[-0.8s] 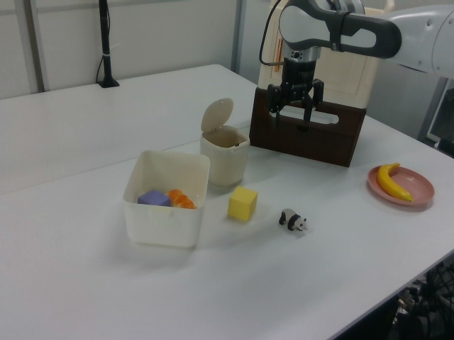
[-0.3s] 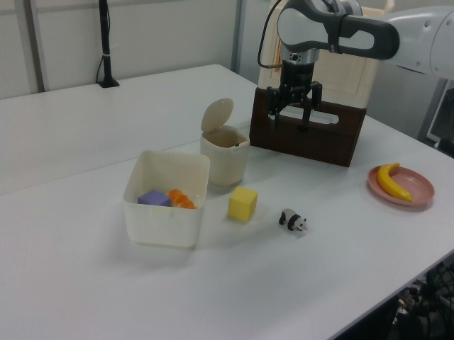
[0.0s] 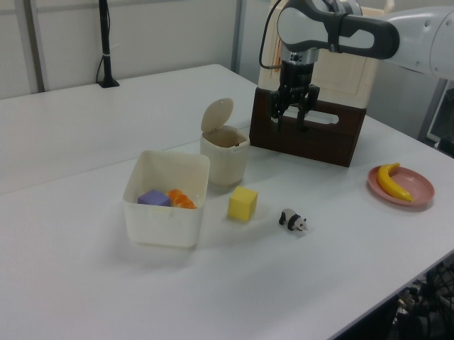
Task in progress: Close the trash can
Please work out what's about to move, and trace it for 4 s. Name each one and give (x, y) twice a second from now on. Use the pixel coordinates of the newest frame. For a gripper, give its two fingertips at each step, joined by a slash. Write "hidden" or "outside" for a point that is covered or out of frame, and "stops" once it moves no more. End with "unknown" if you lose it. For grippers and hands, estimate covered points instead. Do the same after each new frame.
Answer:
cream trash can lid: (217, 115) (217, 115) (217, 115) (217, 115) (222, 121) (225, 131) (225, 137) stops
gripper: (299, 126)/(277, 130) (270, 111)/(270, 111) (234, 88)/(233, 88) (227, 83)/(226, 83) (221, 109)/(220, 109) (223, 137)/(223, 137) (224, 137)/(223, 137) (257, 127)/(246, 129) (292, 121)/(265, 128)

